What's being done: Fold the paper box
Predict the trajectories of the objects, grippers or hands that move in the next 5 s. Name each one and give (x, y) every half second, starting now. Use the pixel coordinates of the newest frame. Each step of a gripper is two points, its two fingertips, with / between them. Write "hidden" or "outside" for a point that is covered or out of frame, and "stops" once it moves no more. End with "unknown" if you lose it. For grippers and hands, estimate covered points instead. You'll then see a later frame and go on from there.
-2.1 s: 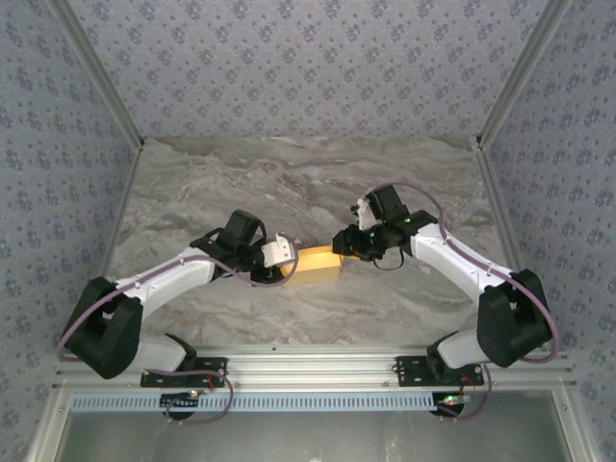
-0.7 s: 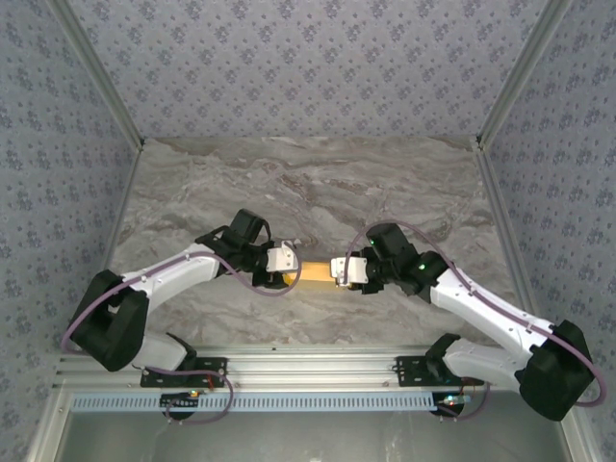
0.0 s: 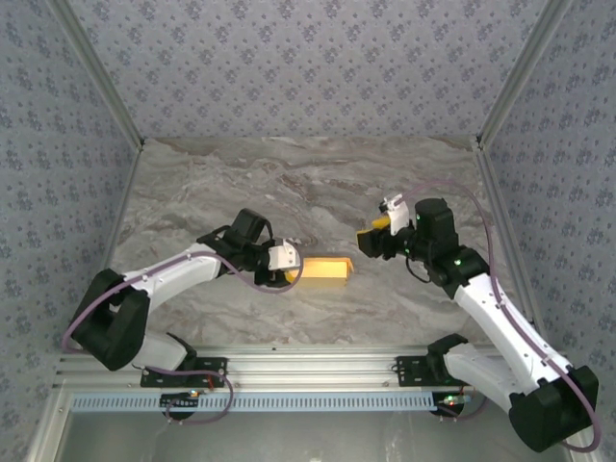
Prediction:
robot's left gripper: (292, 266)/(292, 279) (292, 261)/(294, 275) (294, 259)/(295, 273) (294, 259)/(295, 273) (294, 259)/(295, 273) (295, 258)/(296, 272) (295, 260)/(295, 273) (295, 261)/(295, 274) (295, 261)/(295, 275) (289, 256)/(291, 278) (257, 227)/(277, 252)
robot's right gripper: (357, 234)/(372, 225) (346, 242)/(360, 255) (339, 244)/(351, 255) (340, 247)/(349, 254) (345, 248)/(355, 254) (346, 246)/(360, 255) (344, 274)/(351, 245) (346, 285)/(343, 257) (347, 276)/(346, 261) (346, 273)/(345, 260) (345, 270)/(345, 257)

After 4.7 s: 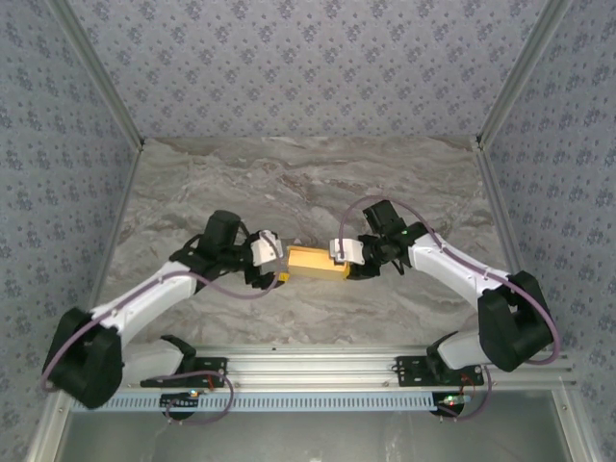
robot's left gripper: (283, 248)/(288, 275) (255, 224)/(277, 235) (276, 231)/(292, 235) (290, 238)/(299, 241) (290, 242)/(299, 244) (288, 244)/(296, 246) (285, 246)/(294, 248) (272, 238)/(288, 240) (282, 245)/(292, 247) (283, 240)/(290, 242) (286, 241)/(287, 241)

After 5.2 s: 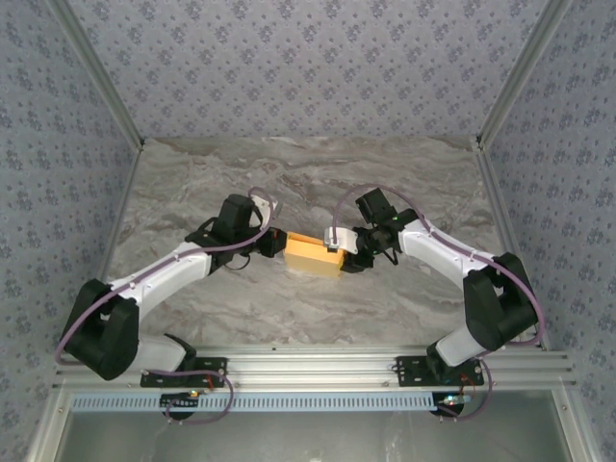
robot's left gripper: (286, 239)/(287, 239) (285, 241)/(286, 241) (285, 246)/(285, 246) (274, 251)/(289, 257) (257, 240)/(280, 241) (274, 237)/(287, 236) (264, 233)/(284, 233) (276, 236)/(287, 235) stops
robot's right gripper: (340, 266)/(340, 254) (340, 266)/(340, 254) (340, 266)/(340, 255) (338, 267)/(338, 255) (337, 267)/(337, 255) (337, 266)/(337, 255) (336, 266)/(335, 255) (335, 266)/(335, 255) (335, 266)/(335, 254) (340, 275)/(340, 258) (332, 257)/(333, 246)

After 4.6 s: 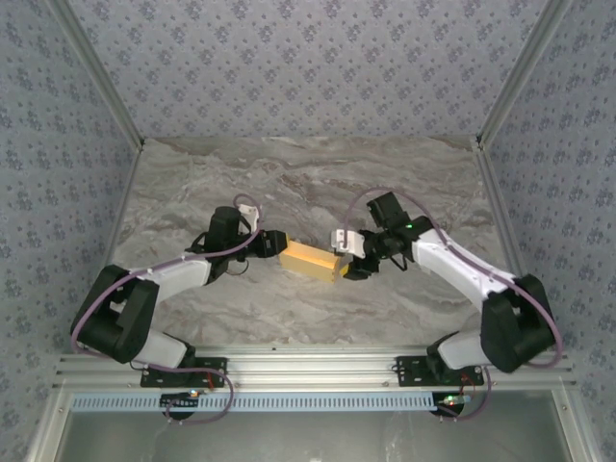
robot's left gripper: (279, 240)/(289, 240) (280, 239)/(289, 239) (279, 238)/(289, 238) (279, 237)/(288, 236) (279, 237)/(288, 236) (277, 239)/(287, 238) (275, 246)/(284, 245) (278, 245)/(286, 244) (278, 244)/(286, 243) (277, 244)/(286, 244) (255, 238)/(271, 234)
robot's right gripper: (341, 272)/(341, 253) (330, 259)/(331, 248) (332, 246)/(337, 234) (317, 248)/(321, 236) (293, 235)/(298, 220) (294, 244)/(298, 231) (295, 244)/(298, 231) (302, 252)/(304, 234) (309, 254)/(309, 236) (311, 254)/(311, 236) (308, 265)/(306, 248)

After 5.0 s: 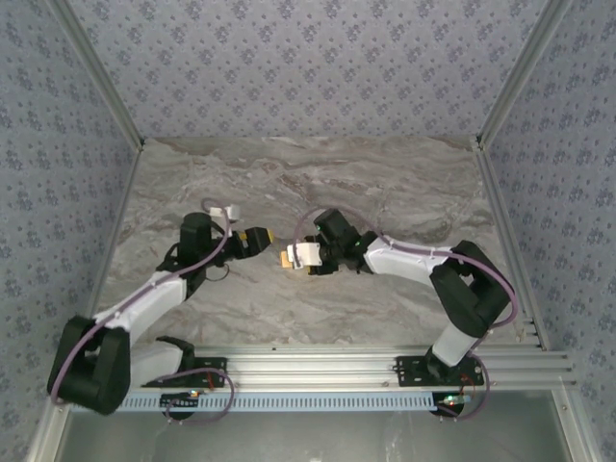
robot's left gripper: (256, 239)/(271, 235) (218, 233)/(245, 227) (198, 224)/(231, 229) (200, 227)/(230, 232) (189, 219)/(218, 222) (188, 225)/(218, 227) (184, 222)/(215, 222) stops
robot's right gripper: (307, 265)/(306, 248) (303, 278)/(309, 241) (378, 211)/(415, 196) (421, 235)/(456, 240) (411, 220)/(444, 222) stops

